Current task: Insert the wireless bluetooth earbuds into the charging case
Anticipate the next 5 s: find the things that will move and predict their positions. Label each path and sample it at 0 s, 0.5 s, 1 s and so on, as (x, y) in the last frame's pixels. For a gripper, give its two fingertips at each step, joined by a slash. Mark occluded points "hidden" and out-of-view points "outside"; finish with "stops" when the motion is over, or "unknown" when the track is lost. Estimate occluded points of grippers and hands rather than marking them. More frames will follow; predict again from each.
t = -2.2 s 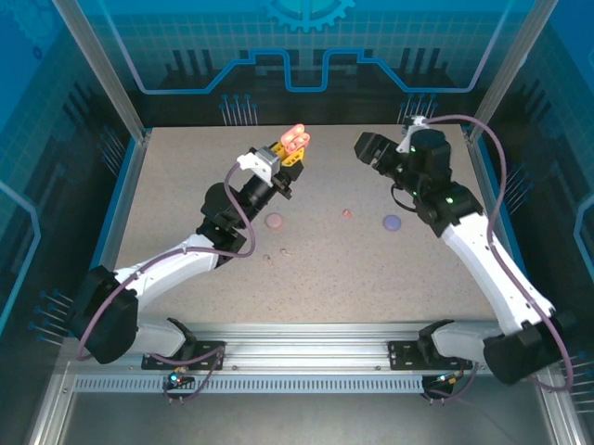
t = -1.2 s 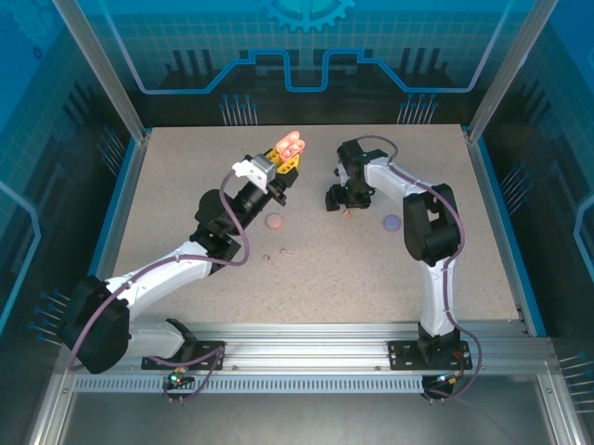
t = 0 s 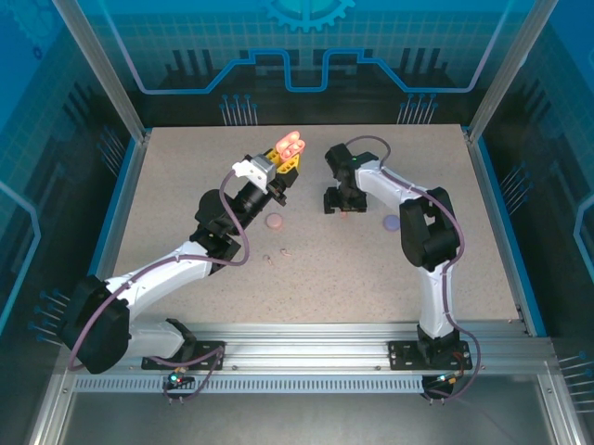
coral earbud: (344, 213) (344, 214) (343, 214) (343, 214) (343, 214) hidden hidden hidden hidden (314, 137) (309, 141)
coral rectangular charging case: (291, 146) (290, 146) (289, 146) (289, 146) (289, 146) (289, 146) (289, 146) (290, 147) (297, 151) stops
robot's left gripper: (290, 150)/(296, 155) (290, 150)/(296, 154) (289, 150)/(296, 155) (289, 149)/(295, 154) (289, 149)/(295, 154) (289, 149)/(295, 154) (289, 149)/(295, 154) (290, 150)/(296, 155) (298, 157)/(303, 162) stops
robot's right gripper: (332, 212)/(352, 211) (335, 214)/(354, 215) (337, 212)/(353, 214) (338, 212)/(350, 214) (339, 212)/(346, 213) (345, 205)/(351, 206) (351, 155)/(359, 156) (344, 122)/(353, 120) (322, 134)/(330, 129) (315, 138)/(321, 132) (309, 143)/(315, 137)

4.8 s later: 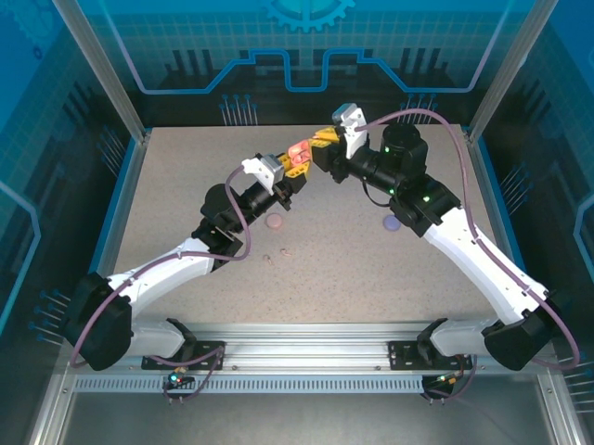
coral earbud: (310, 140) (306, 143) (306, 145) (306, 149) (306, 150) (307, 151) (308, 151) (309, 152) (313, 156) (318, 161) (322, 165)
coral rectangular charging case: (301, 153) (301, 153) (301, 153) (302, 152) (302, 152) (302, 152) (302, 151) (303, 151) (307, 155) (311, 159) (316, 162)
robot's left gripper: (302, 157)/(307, 162) (302, 157)/(307, 162) (302, 157)/(307, 162) (302, 157)/(308, 162) (302, 157)/(308, 162) (302, 157)/(308, 162) (302, 156)/(308, 161) (302, 155)/(308, 161) (303, 156)/(308, 161) (306, 158)/(311, 163) (315, 166)/(319, 172)
robot's right gripper: (311, 142)/(317, 135) (308, 144)/(314, 139) (308, 146)/(314, 141) (306, 150)/(311, 145) (306, 151)/(315, 142) (304, 152)/(315, 141) (305, 157)/(317, 145) (306, 160)/(320, 147) (316, 157)/(334, 142) (328, 113)/(347, 108) (326, 124)/(328, 124)

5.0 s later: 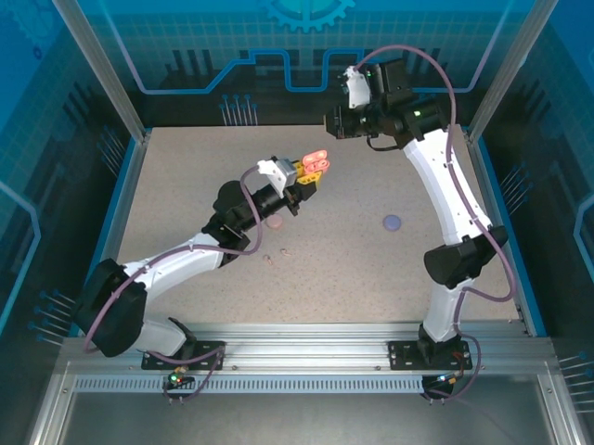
coral rectangular charging case: (316, 162) (319, 169) (323, 178) (330, 184) (344, 198) (346, 203) (348, 209) stops
robot's left gripper: (315, 166)/(319, 172) (318, 170)/(323, 175) (322, 173)/(326, 178) (326, 186)/(330, 188) (343, 201)/(348, 201) (347, 212)/(352, 210) (336, 213)/(356, 208) (321, 204)/(350, 200) (308, 177)/(340, 178) (273, 177)/(305, 176) (223, 190)/(252, 179)
robot's right gripper: (326, 124)/(328, 124) (309, 145)/(309, 145) (328, 161)/(330, 161) (359, 177)/(381, 182) (370, 188)/(401, 198) (374, 188)/(403, 199) (381, 189)/(412, 201) (387, 193)/(419, 205) (390, 199)/(422, 211) (369, 202)/(402, 211) (307, 201)/(337, 205)

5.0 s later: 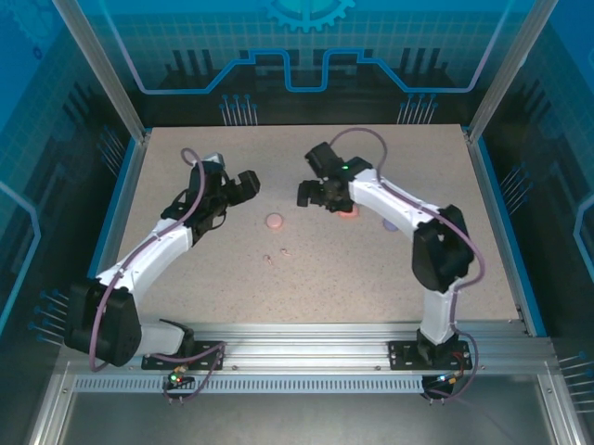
pink round charging case: (274, 221) (274, 221) (277, 221) (284, 222) (288, 222) (288, 222) (288, 222) (289, 223) (289, 223) (312, 217) (317, 206)
robot's left gripper: (223, 190)/(251, 179) (207, 197)/(230, 179) (209, 198)/(231, 179) (212, 197)/(232, 177) (213, 197)/(233, 177) (214, 196)/(234, 176) (209, 192)/(227, 171) (213, 189)/(231, 169) (215, 191)/(233, 171) (250, 206)/(270, 190) (276, 208)/(293, 197)
robot's right gripper: (306, 201)/(336, 205) (267, 210)/(296, 216) (269, 217)/(295, 221) (278, 224)/(305, 226) (273, 212)/(300, 217) (276, 216)/(300, 221) (278, 221)/(300, 224) (280, 222)/(300, 223) (283, 222)/(297, 223) (311, 210)/(324, 214) (311, 202)/(321, 211)

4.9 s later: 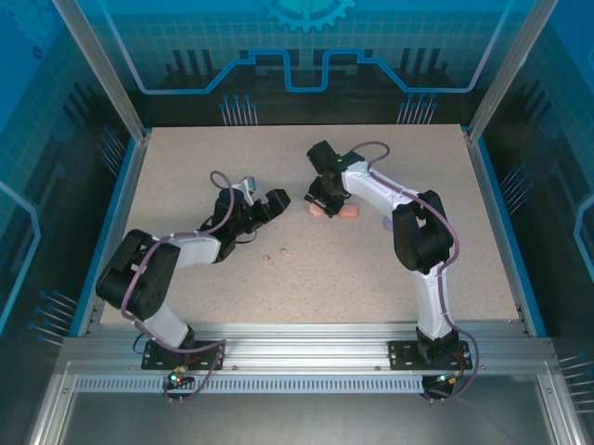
robot's left gripper: (272, 209)/(289, 196) (288, 211)/(300, 203) (299, 205)/(308, 199) (306, 205)/(314, 200) (306, 205)/(313, 201) (306, 203)/(311, 200) (307, 201)/(310, 199) (310, 205)/(313, 203) (313, 203)/(316, 203) (315, 209)/(317, 209) (315, 209)/(318, 208)
robot's right gripper: (313, 203)/(323, 211) (308, 196)/(317, 206) (307, 196)/(316, 206) (307, 194)/(315, 204) (306, 193)/(315, 203) (306, 194)/(314, 204) (303, 188)/(318, 205) (327, 158)/(343, 179) (322, 185)/(340, 202) (341, 187)/(358, 196) (327, 198)/(341, 200)

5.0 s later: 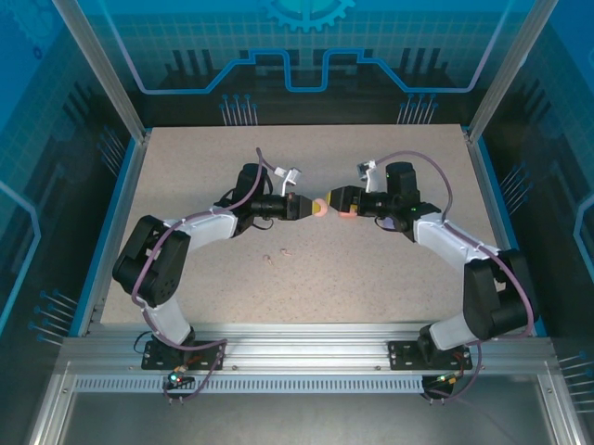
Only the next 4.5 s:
pink round charging case: (318, 208) (318, 208) (318, 206) (318, 206) (318, 205) (319, 202) (321, 198) (322, 196) (319, 201) (316, 206)
robot's left gripper: (315, 209)/(318, 208) (314, 209)/(317, 209) (315, 207)/(317, 207) (315, 207)/(317, 207) (315, 207)/(317, 207) (314, 206)/(317, 206) (313, 206)/(318, 206) (302, 187)/(316, 189) (304, 201)/(313, 203) (306, 211)/(313, 212)
robot's right gripper: (327, 198)/(341, 200) (327, 208)/(340, 212) (337, 208)/(349, 213) (326, 213)/(337, 217) (323, 209)/(331, 212) (322, 207)/(324, 208) (323, 207)/(323, 207) (329, 195)/(329, 195) (328, 196)/(328, 196) (320, 207)/(320, 207)

